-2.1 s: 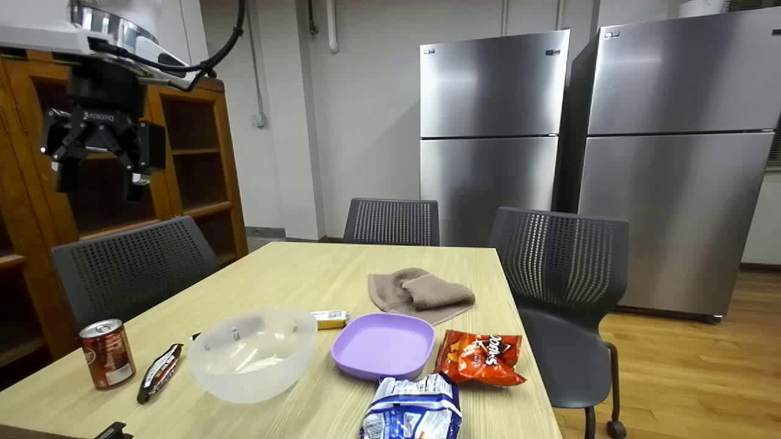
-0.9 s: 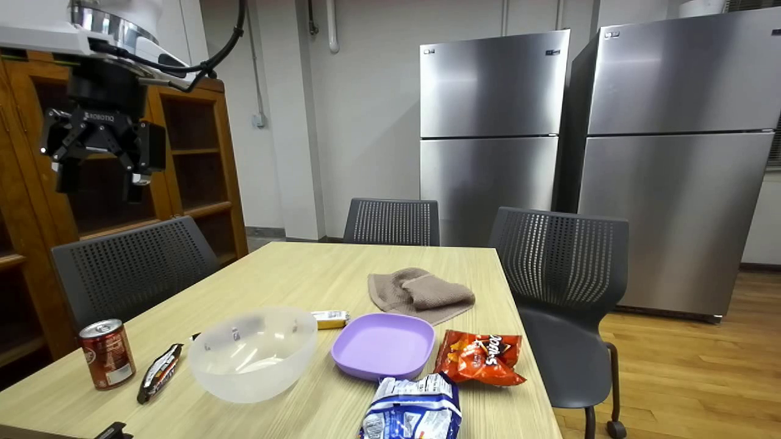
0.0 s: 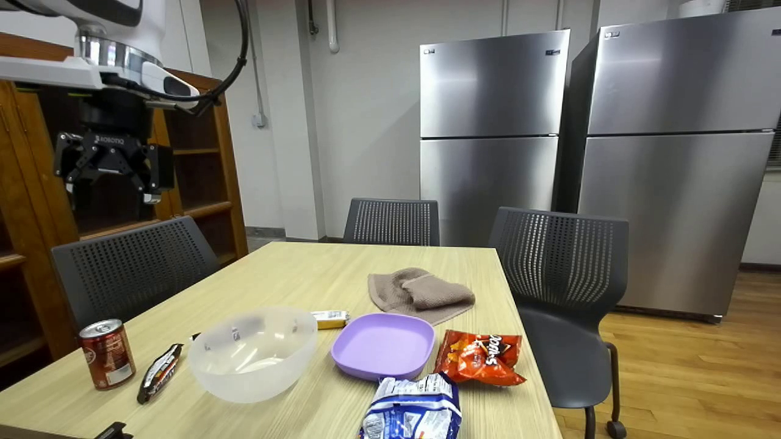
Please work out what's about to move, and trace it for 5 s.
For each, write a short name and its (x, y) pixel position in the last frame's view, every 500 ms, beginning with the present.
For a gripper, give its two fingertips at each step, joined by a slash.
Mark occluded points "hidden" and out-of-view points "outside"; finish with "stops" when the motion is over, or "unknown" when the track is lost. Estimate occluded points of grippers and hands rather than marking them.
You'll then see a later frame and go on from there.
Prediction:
gripper: (146, 219)/(86, 212) (156, 248)/(98, 242) (157, 267)/(100, 261) (157, 266)/(100, 261) (157, 266)/(100, 261) (160, 269)/(103, 265) (173, 287)/(116, 287) (171, 312)/(113, 315) (168, 325)/(110, 330) (169, 336)/(113, 342) (176, 349)/(121, 354)

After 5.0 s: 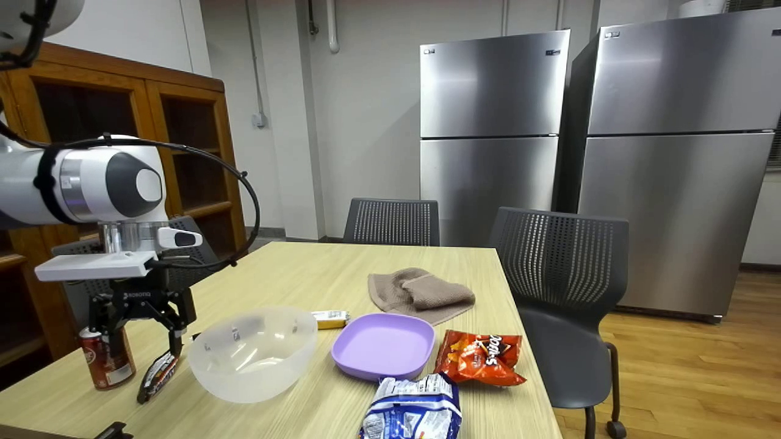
gripper: (176, 349)/(121, 354) (174, 356)/(118, 361) (173, 354)/(117, 360) (177, 343)/(118, 354) (172, 347)/(108, 363) (173, 359)/(108, 376) (175, 359)/(110, 376) (175, 363)/(111, 381) (186, 372)/(125, 391) (182, 375)/(121, 395) (181, 375)/(120, 395)

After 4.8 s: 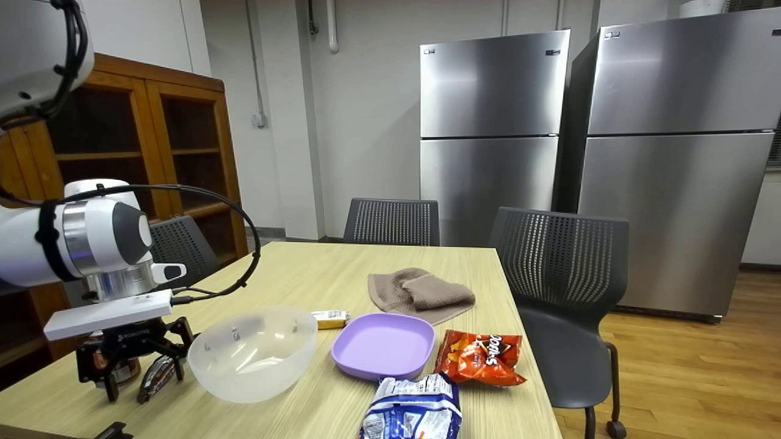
dark-wrapped candy bar: (160, 372) (160, 372) (158, 372) (156, 373) (157, 372) (167, 356) (183, 332) (199, 307) (242, 300) (291, 296) (325, 303)
gripper: (179, 376)/(118, 396) (186, 374)/(126, 394) (180, 379)/(135, 393) (167, 382)/(151, 387) (167, 382)/(153, 387) (175, 366)/(162, 370) (188, 330)/(175, 333) (206, 312)/(194, 312) (248, 307)/(237, 307) (299, 302)/(288, 302) (340, 319)/(329, 318)

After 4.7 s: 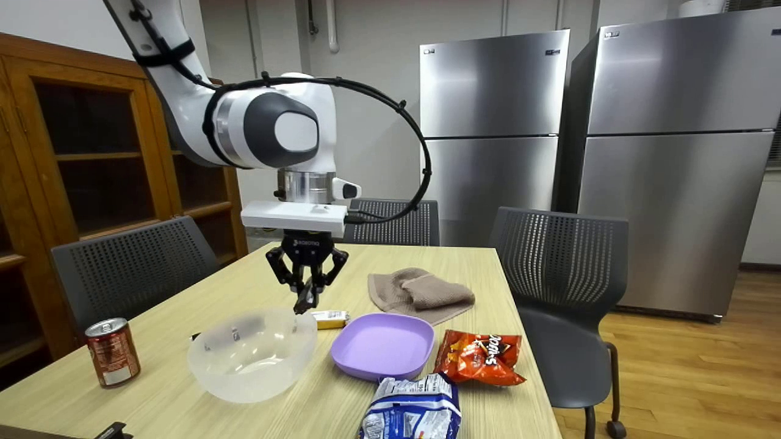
dark-wrapped candy bar: (307, 295) (334, 307) (360, 318) (385, 330) (392, 335) (396, 348) (403, 350) stops
gripper: (315, 305)/(304, 305) (350, 324)/(340, 324) (379, 339)/(368, 338) (391, 345)/(381, 343) (398, 349)/(388, 347) (403, 352)/(381, 348) (408, 332)/(363, 326) (385, 305)/(341, 304) (383, 305)/(339, 305) (376, 308)/(334, 306) (351, 304)/(315, 298)

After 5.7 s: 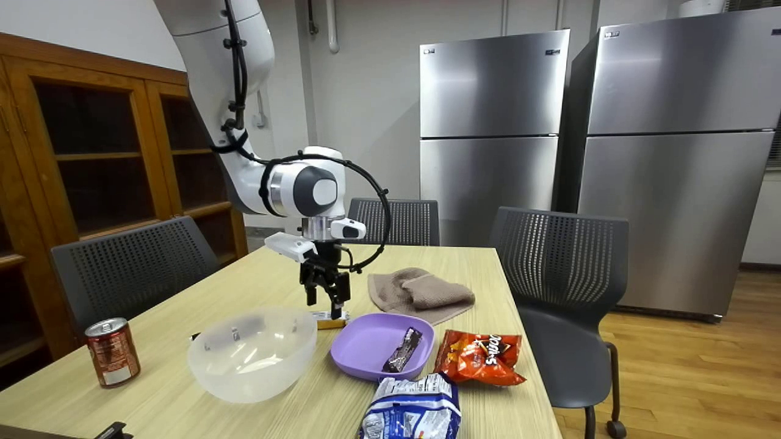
yellow and white snack bar: (321, 321) (321, 321) (321, 322) (324, 313) (330, 303) (354, 306) (374, 320) (380, 332) (382, 341) stops
gripper: (337, 317)/(312, 306) (334, 327)/(312, 313) (328, 328)/(317, 320) (327, 326)/(317, 319) (338, 306)/(329, 300) (364, 310)/(353, 305) (387, 323)/(373, 317) (394, 337)/(379, 332) (399, 339)/(373, 331) (401, 317)/(366, 308) (379, 290)/(344, 284)

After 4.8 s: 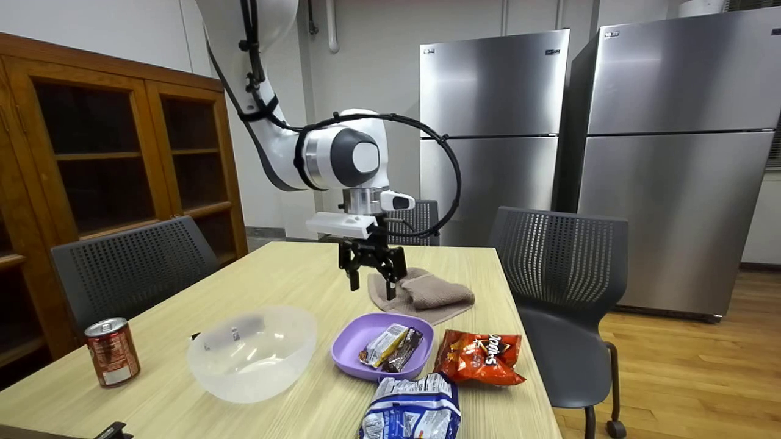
gripper: (391, 298)/(356, 291) (356, 282)/(321, 278) (318, 278)/(284, 275) (280, 279)/(251, 274) (266, 280)/(238, 273) (265, 282)/(237, 276) (252, 289)/(224, 284) (246, 303)/(218, 297) (241, 313)/(214, 306) (241, 319)/(215, 312) (243, 326)/(217, 319)

